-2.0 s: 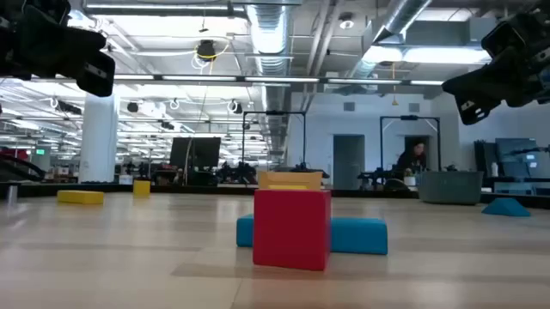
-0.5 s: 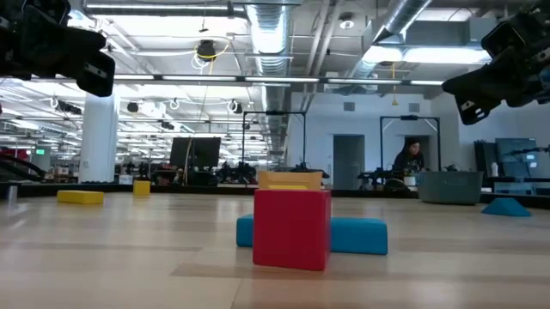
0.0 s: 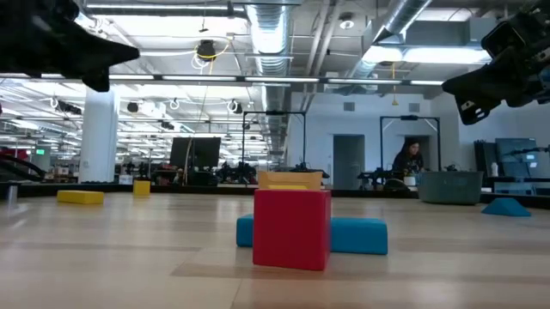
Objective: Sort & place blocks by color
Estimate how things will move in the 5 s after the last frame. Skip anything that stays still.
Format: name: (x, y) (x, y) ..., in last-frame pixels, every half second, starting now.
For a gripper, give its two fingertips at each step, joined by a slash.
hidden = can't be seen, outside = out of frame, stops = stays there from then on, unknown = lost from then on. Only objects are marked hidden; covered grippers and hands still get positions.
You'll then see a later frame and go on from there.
blue triangular block: (506, 208) (506, 208) (506, 208) (506, 208) (506, 208) (506, 208) (506, 208) (506, 208) (459, 184) (419, 160) hidden
robot's left gripper: (141, 59)/(141, 59) (144, 70)/(144, 70) (144, 65)/(144, 65) (165, 82)/(165, 81) (204, 67)/(205, 56) (229, 62)/(230, 55) (232, 94)/(235, 88) (230, 100)/(233, 94) stops
robot's right gripper: (445, 92)/(444, 92) (443, 93)/(443, 93) (426, 47)/(426, 47) (419, 111)/(419, 112) (392, 84)/(397, 94) (437, 127)/(455, 130) (494, 195)/(532, 190) (496, 223)/(526, 220) (455, 196)/(464, 197) (397, 152)/(403, 153) (433, 168)/(441, 167)

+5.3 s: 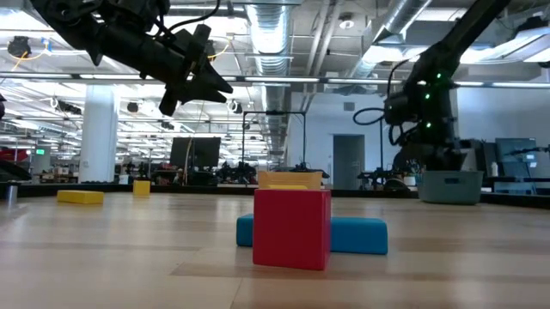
long blue block: (312, 234) (312, 234) (312, 234) (312, 234) (312, 234) (312, 234) (338, 214) (364, 194) (385, 177) (401, 161) (418, 146)
robot's left gripper: (227, 100)/(232, 93) (229, 99)/(234, 91) (227, 90)/(231, 81) (222, 81)/(222, 73) (222, 78)/(221, 70) (211, 91)/(209, 84) (208, 99)/(208, 94) (210, 100)/(210, 95) (219, 89)/(222, 84) (226, 70)/(229, 63) (224, 69)/(231, 56)
robot's right gripper: (442, 192)/(451, 190) (434, 192)/(449, 186) (409, 155)/(426, 155) (362, 117)/(377, 131) (383, 122)/(376, 153) (337, 230)/(339, 233) (361, 248)/(354, 244) (405, 212)/(396, 209) (410, 151)/(410, 151) (371, 98)/(374, 103) (400, 138)/(406, 139)

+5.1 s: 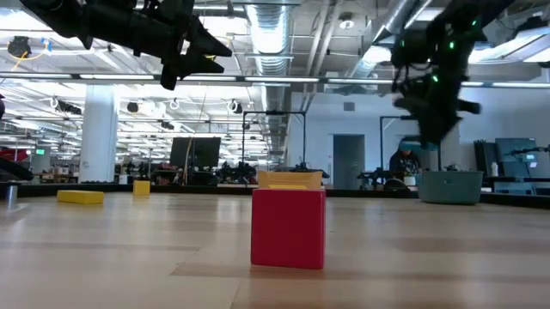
grey-blue bin: (449, 187) (454, 187) (458, 187) stops
robot's left gripper: (224, 70)/(231, 56) (222, 79)/(229, 65) (219, 73)/(222, 56) (224, 30)/(230, 14) (201, 11)/outside outside outside outside outside outside outside
robot's right gripper: (425, 150)/(432, 150) (445, 183)/(453, 182) (415, 158)/(434, 160) (358, 81)/(367, 93) (328, 31)/(334, 52) (266, 0)/(275, 41) outside/(156, 46) outside/(35, 24) outside outside outside

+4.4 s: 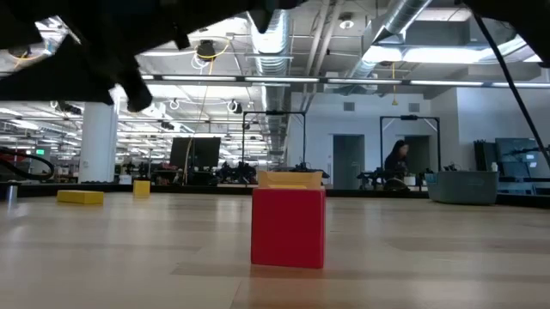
robot's left gripper: outside outside outside outside outside outside outside outside (19, 105)/outside outside outside
robot's right gripper: outside outside outside outside (24, 41)/(78, 89) (165, 53)/(187, 73) (203, 17)/(221, 47) (198, 16)/(219, 50) outside/(201, 30) outside outside/(179, 8)

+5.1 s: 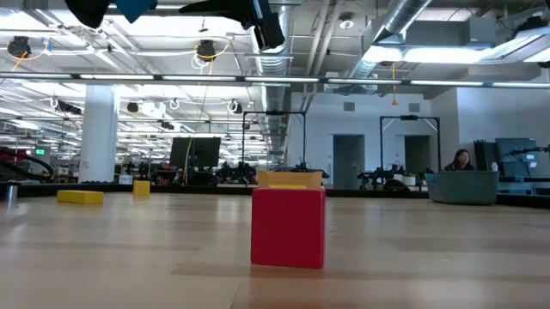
blue cube: (134, 3) (162, 13) (179, 18) (193, 21) (199, 11) (220, 22) (327, 74) (430, 131) hidden hidden hidden
robot's left gripper: (155, 0)/outside (182, 14)/(181, 4) (204, 20)/(202, 11) (210, 25)/(208, 18) (217, 10)/(215, 2) (213, 19)/outside (205, 58)/(213, 30) (211, 72)/(225, 48) (242, 97)/(259, 78) (268, 131)/(288, 111) (282, 121)/(302, 104)
robot's right gripper: outside/(179, 10) outside/(184, 22) outside/(187, 31) outside/(189, 36) outside/(187, 27) outside/(186, 14) (285, 40)/(292, 49) (420, 143)/(426, 144) (448, 181)/(457, 181) (434, 184)/(451, 185) (421, 157)/(435, 159)

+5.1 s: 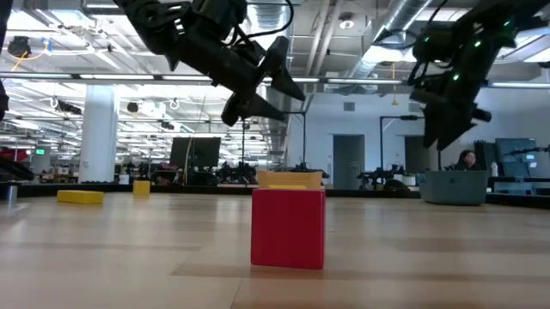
yellow cylinder block: (288, 196) (288, 196) (288, 196) (288, 196) (288, 196) (288, 196) (288, 196) (288, 196) (307, 196) (336, 197) (338, 197)
robot's left gripper: (285, 117)/(304, 99) (302, 80)/(322, 62) (280, 106)/(300, 92) (278, 163)/(285, 158) (294, 149)/(291, 144) (260, 116)/(255, 116) (224, 81)/(221, 77) (211, 63)/(209, 52) (207, 97)/(213, 86) (202, 110)/(209, 100) (210, 102)/(215, 93)
robot's right gripper: (424, 147)/(438, 150) (386, 104)/(393, 117) (362, 73)/(367, 93) (374, 75)/(379, 86) (374, 72)/(375, 73) (345, 104)/(346, 104) (251, 80)/(251, 80) (240, 97)/(243, 100) (276, 184)/(277, 184) (289, 203)/(289, 200) (304, 162)/(312, 167)

